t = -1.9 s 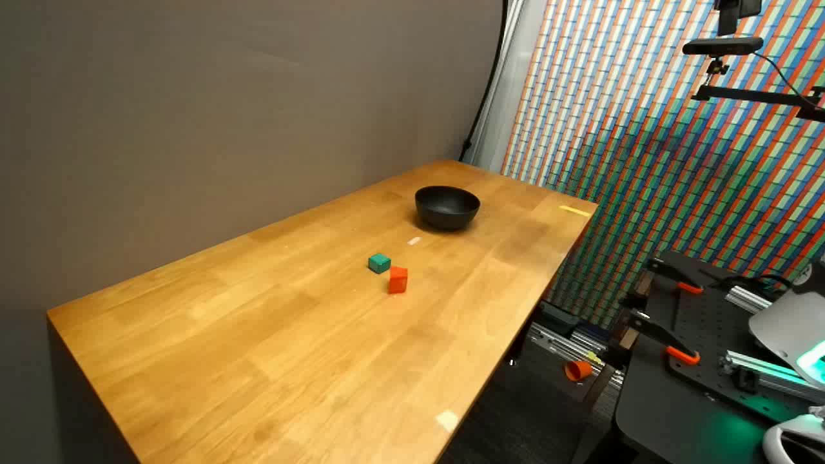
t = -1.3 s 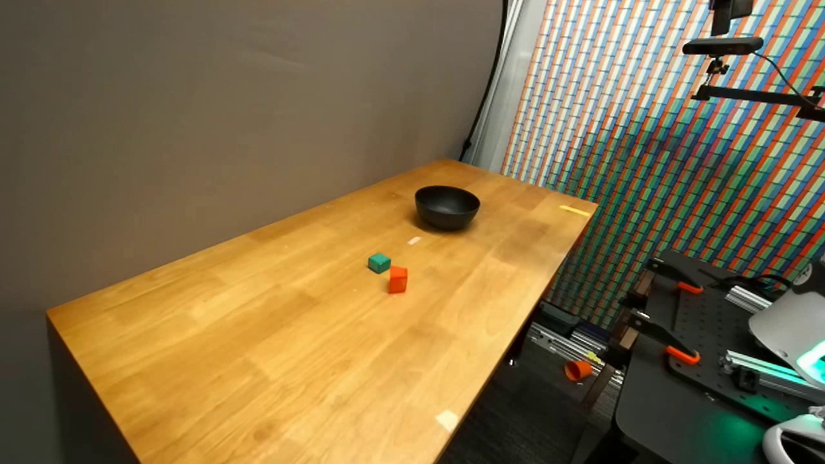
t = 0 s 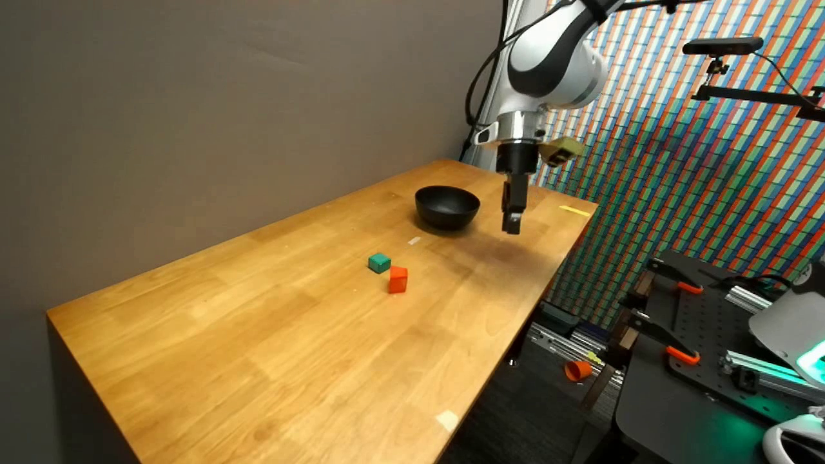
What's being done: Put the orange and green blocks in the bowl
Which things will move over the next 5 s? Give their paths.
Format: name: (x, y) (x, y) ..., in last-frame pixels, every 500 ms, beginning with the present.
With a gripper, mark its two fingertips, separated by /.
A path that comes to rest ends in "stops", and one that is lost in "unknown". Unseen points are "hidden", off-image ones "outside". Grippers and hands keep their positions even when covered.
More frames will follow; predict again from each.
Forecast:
orange block: (398, 280) (398, 280) (398, 280) (398, 280) (398, 280) hidden (406, 255) (414, 225) (416, 183) (427, 188) (440, 210)
gripper: (509, 231)/(516, 233) (444, 266)/(446, 283) (428, 273)/(429, 295) (415, 279)/(417, 304) (405, 278)/(410, 305) (394, 276)/(398, 297) (395, 264)/(396, 278) (415, 224)/(411, 236) (411, 180)/(404, 191) (430, 158)/(422, 169) (450, 159)/(437, 175)

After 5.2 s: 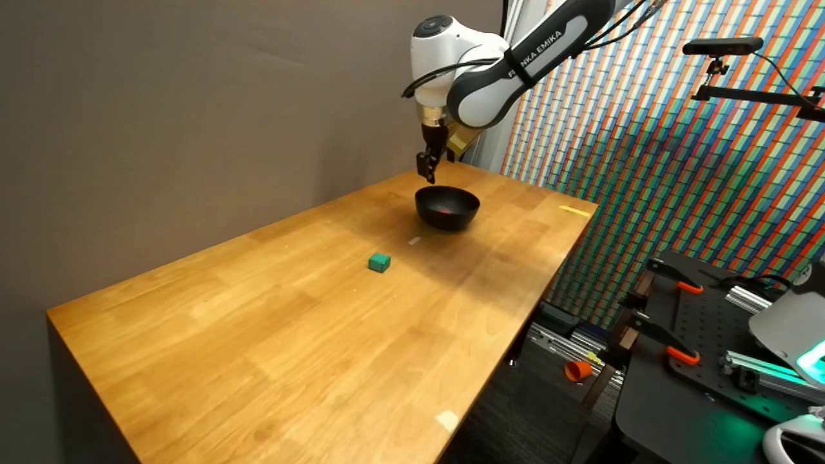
green block: (379, 263) (379, 263) (379, 263) (379, 263) (379, 263) (379, 262) (381, 243) (385, 209) (408, 177) (441, 159) (442, 185)
gripper: (450, 161)/(432, 181) (427, 186)/(409, 201) (412, 223)/(399, 232) (407, 249)/(398, 256) (387, 260)/(379, 273) (377, 262)/(374, 275) (373, 250)/(370, 259) (380, 209)/(375, 218) (407, 166)/(400, 174) (444, 154)/(435, 161) (461, 151)/(443, 164)

